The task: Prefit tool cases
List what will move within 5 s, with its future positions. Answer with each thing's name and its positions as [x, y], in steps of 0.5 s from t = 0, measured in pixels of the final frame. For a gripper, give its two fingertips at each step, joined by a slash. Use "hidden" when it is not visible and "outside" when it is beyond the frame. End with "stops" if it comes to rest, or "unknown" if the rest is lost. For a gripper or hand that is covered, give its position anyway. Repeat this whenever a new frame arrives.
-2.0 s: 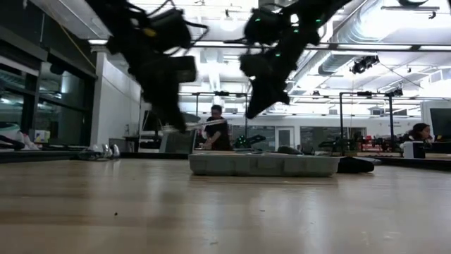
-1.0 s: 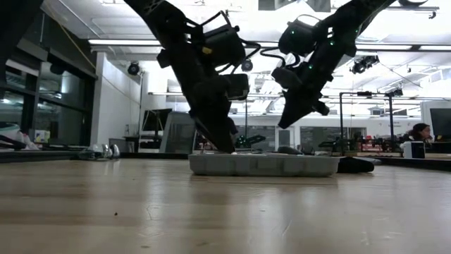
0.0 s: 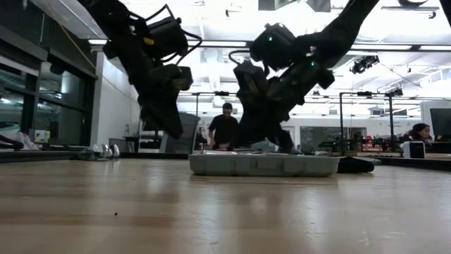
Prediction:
gray plastic tool case: [264, 164] [261, 164] [259, 164] [259, 164] [259, 164] [259, 164] [259, 164] [259, 164] [255, 163] [248, 162] [241, 164]
dark sock: [326, 161] [328, 161] [329, 161] [329, 161] [333, 160] [339, 159] stops
robot's left gripper: [178, 138]/[181, 134] [181, 137]/[184, 133] [181, 137]/[184, 133] [200, 126]/[204, 123] [195, 142]/[200, 138] [196, 142]/[201, 138] [200, 144]/[205, 140] [196, 164]/[202, 160] [200, 161]/[205, 155] [208, 135]/[212, 130] [221, 148]/[222, 144]
robot's right gripper: [231, 145]/[231, 145] [223, 129]/[223, 129] [224, 151]/[224, 151] [275, 129]/[275, 129] [325, 170]/[325, 170] [317, 133]/[317, 133] [307, 146]/[307, 146] [298, 168]/[298, 168] [289, 166]/[289, 166] [286, 164]/[286, 164] [277, 165]/[277, 165]

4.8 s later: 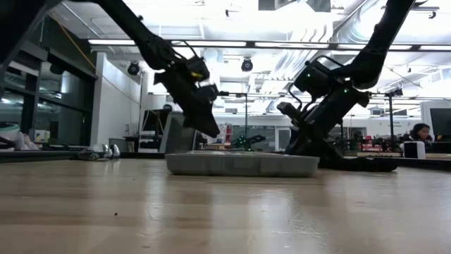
gray plastic tool case: [242, 164] [239, 164] [247, 165] [247, 165] [242, 165] [220, 161] [214, 154] [212, 151] [209, 138] [214, 143] [212, 148]
robot's left gripper: [216, 137]/[219, 133] [224, 154]/[225, 150] [221, 147]/[221, 139] [220, 158]/[220, 151] [216, 156]/[216, 155] [193, 148]/[193, 148] [188, 129]/[188, 129] [190, 125]/[190, 125] [198, 96]/[198, 96] [217, 131]/[217, 131] [211, 124]/[212, 121]
robot's right gripper: [282, 161]/[282, 161] [273, 163]/[273, 163] [275, 165]/[275, 165] [275, 165]/[275, 165] [277, 163]/[277, 163] [295, 132]/[295, 132] [264, 163]/[264, 163] [255, 164]/[255, 164] [259, 170]/[259, 170] [279, 163]/[279, 163] [285, 119]/[285, 119]

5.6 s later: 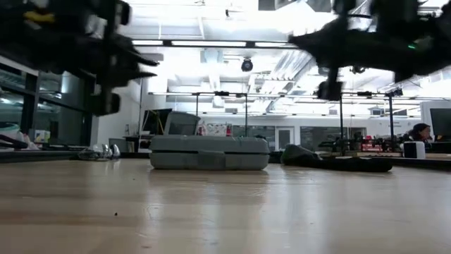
robot's left gripper: [158, 75]/[159, 69] [121, 75]/[121, 74] [101, 75]/[101, 75] [86, 90]/[86, 90] stops
robot's right gripper: [286, 42]/[286, 42] [327, 26]/[327, 26] [340, 21]/[340, 21] [356, 36]/[356, 36] [355, 66]/[355, 66] stops

